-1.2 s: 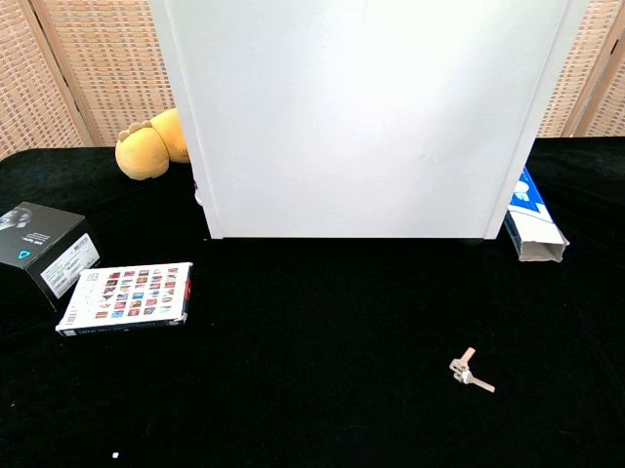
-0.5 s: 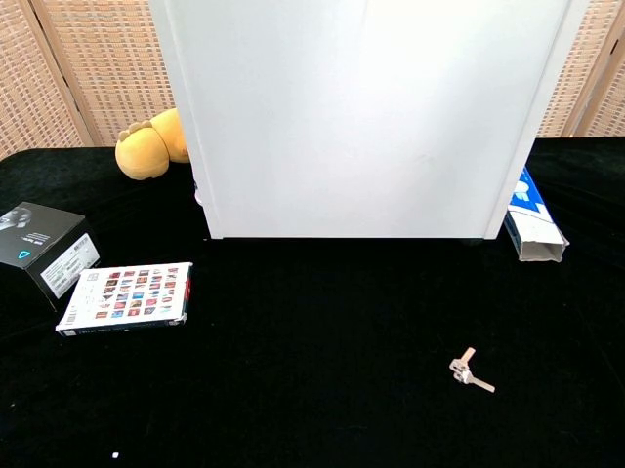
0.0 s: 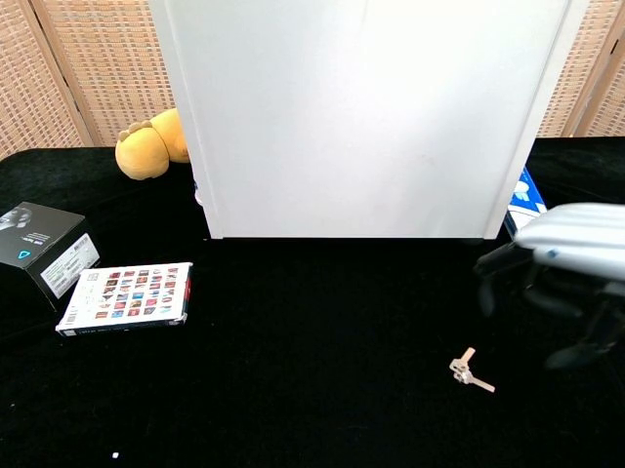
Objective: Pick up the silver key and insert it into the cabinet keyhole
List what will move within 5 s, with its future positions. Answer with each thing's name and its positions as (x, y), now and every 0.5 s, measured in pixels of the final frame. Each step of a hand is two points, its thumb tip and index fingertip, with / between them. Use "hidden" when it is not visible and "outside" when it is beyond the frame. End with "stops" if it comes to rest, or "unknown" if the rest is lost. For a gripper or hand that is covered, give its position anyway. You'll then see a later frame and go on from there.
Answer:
silver keys on a ring: (469, 371) (469, 371) (469, 372) (469, 372) (469, 372) (470, 374) (462, 371) (455, 332) (472, 222) (457, 100) (416, 45)
white and black robot hand: (549, 364)/(487, 313) (484, 376)/(455, 355) (477, 378)/(459, 365) (469, 379)/(457, 369) (466, 379)/(457, 371) (462, 376)/(457, 370) (456, 364)/(453, 359) (456, 316)/(452, 313) (469, 199)/(465, 195) (453, 66)/(448, 62) (412, 11)/(406, 9)

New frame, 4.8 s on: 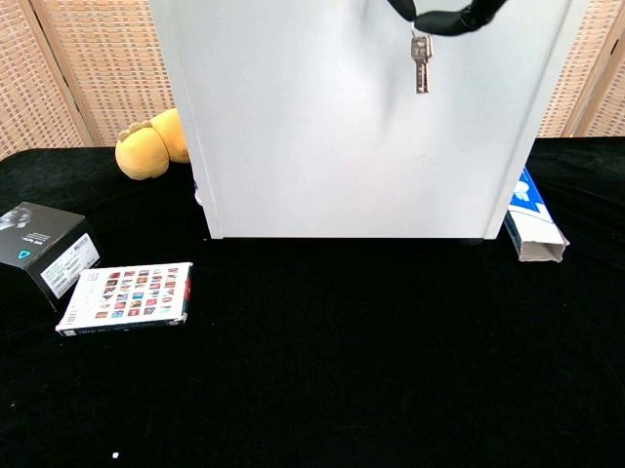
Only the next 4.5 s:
silver keys on a ring: (422, 59) (408, 26) (390, 7) (376, 8) (372, 6) (378, 5) (383, 3) (369, 23) stops
white and black robot hand: (416, 22)/(411, 19) (407, 0)/(401, 0) outside outside outside outside outside outside outside outside

